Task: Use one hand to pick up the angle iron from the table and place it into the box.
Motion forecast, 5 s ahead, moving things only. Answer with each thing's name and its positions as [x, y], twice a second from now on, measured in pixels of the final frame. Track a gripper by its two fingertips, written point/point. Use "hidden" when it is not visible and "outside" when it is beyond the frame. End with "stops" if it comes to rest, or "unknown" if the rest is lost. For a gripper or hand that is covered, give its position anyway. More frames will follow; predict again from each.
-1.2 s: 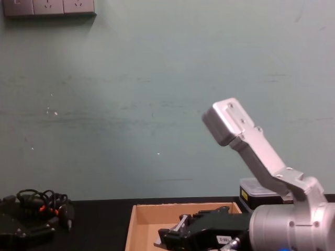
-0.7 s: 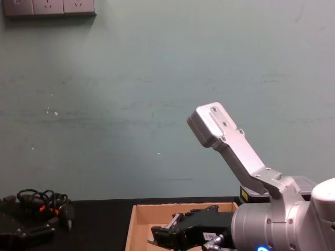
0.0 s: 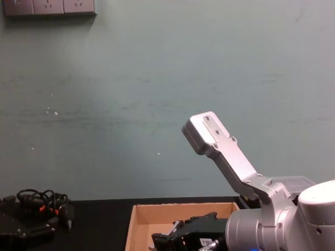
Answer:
silver angle iron: [166, 239] [168, 245] [175, 250] hidden hidden [176, 250] stops
robot's right gripper: [156, 240]/[174, 229] [155, 247]/[173, 235] outside/[176, 235] [147, 247]/[184, 224] [161, 215]/[199, 196] [226, 183]/[266, 169] [273, 199]/[314, 186] [280, 206]/[322, 194] stops

